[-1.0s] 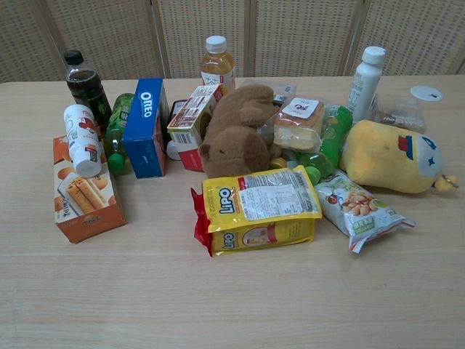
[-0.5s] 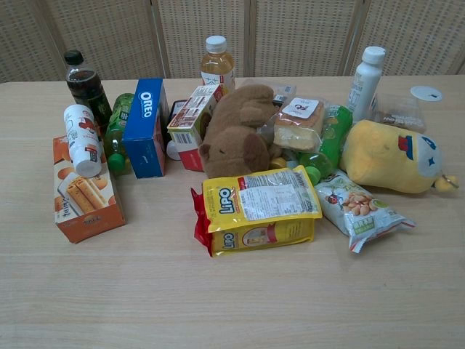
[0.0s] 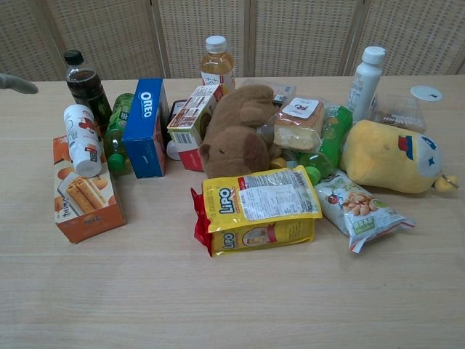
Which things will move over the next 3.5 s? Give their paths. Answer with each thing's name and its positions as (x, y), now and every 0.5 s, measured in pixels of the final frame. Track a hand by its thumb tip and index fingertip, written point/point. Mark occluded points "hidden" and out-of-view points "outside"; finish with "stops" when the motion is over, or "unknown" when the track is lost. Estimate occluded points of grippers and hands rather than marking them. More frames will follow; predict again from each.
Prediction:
white drink bottle with red print: (83, 140) (83, 140) (85, 140) (75, 144) (70, 129) (80, 93) (63, 35) hidden
orange wafer roll box: (86, 188) (86, 188) (86, 188) (86, 190) (65, 193) stops
green tea bottle with green cap: (121, 133) (121, 133) (121, 133) (121, 134) (116, 143) stops
five-fingered robot hand: (0, 154)/(36, 91) (44, 159)/(95, 101) (66, 169)/(112, 116) (93, 167)/(118, 137) (104, 139)/(116, 109) (104, 84)/(94, 68) outside outside

